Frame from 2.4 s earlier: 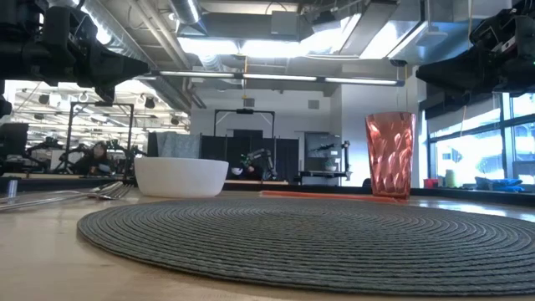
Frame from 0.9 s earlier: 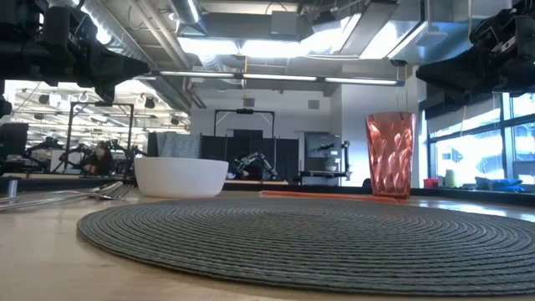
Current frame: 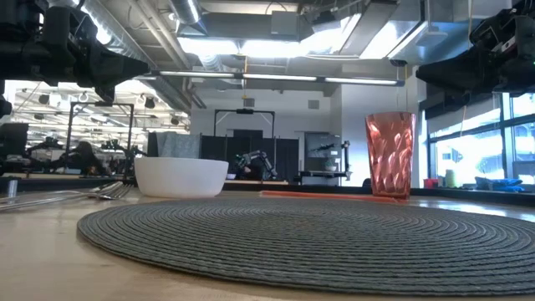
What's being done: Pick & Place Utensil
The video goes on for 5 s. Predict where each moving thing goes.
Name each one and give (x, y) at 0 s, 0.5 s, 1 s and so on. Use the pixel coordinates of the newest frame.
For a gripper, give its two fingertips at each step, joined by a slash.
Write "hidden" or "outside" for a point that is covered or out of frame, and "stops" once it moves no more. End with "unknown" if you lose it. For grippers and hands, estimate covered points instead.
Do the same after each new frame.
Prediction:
white bowl: (181, 177) (181, 177) (181, 177) (181, 177) (181, 177) (184, 177) (211, 155) (268, 134) (318, 158) (324, 167) (331, 176)
robot's left gripper: (148, 68)/(148, 68) (153, 63)/(153, 63) (192, 112)/(192, 112) (214, 137)/(216, 133) (205, 161)/(211, 158) (200, 178)/(205, 180) (209, 162)/(208, 162) (252, 129)/(252, 129) (341, 149)/(341, 149) (338, 162)/(338, 160) (279, 35)/(272, 28)

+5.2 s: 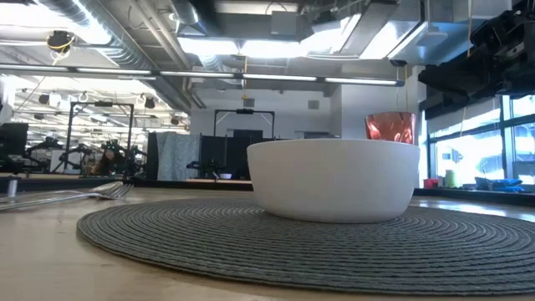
metal fork: (67, 193) (67, 193) (67, 193) (67, 193) (67, 193) (67, 193) (75, 185) (149, 124) (255, 96) hidden hidden
robot's left gripper: (224, 34)/(221, 32) (140, 124)/(140, 124) (93, 164)/(93, 164) (80, 173)/(83, 172) (68, 184)/(79, 183) (57, 204)/(66, 206) (66, 204)/(67, 204) (159, 129)/(159, 129) (273, 77)/(272, 78) (307, 136)/(306, 136) (311, 151)/(309, 152)

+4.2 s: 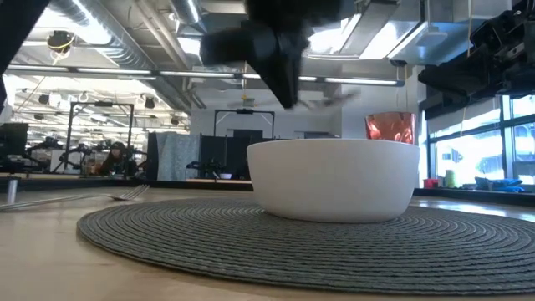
robot's left gripper: (293, 107)/(292, 107) (306, 146)/(304, 146) (315, 159)/(313, 159) (317, 167)/(311, 168) (312, 112)/(308, 114) (215, 41)/(215, 41) (131, 139)/(131, 139) (151, 102)/(151, 102) (144, 46)/(144, 46) (142, 81)/(142, 81) (117, 153)/(118, 153)

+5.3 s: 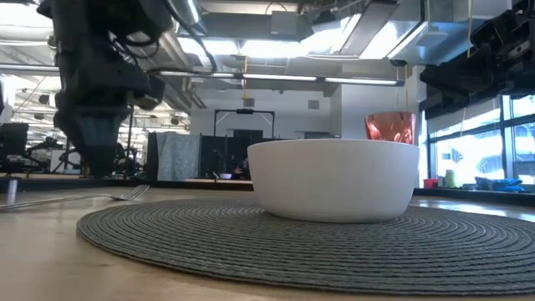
metal fork: (74, 197) (74, 197) (130, 146) (196, 103) (273, 102) (297, 119) hidden hidden hidden hidden (306, 170)
robot's left gripper: (106, 178)/(111, 176) (96, 202)/(104, 204) (97, 195)/(98, 195) (207, 94)/(207, 94) (281, 127)/(281, 127) (296, 110)/(296, 111) (300, 145)/(300, 145) (299, 150)/(292, 156) (277, 25)/(276, 28) (160, 15)/(160, 15) outside

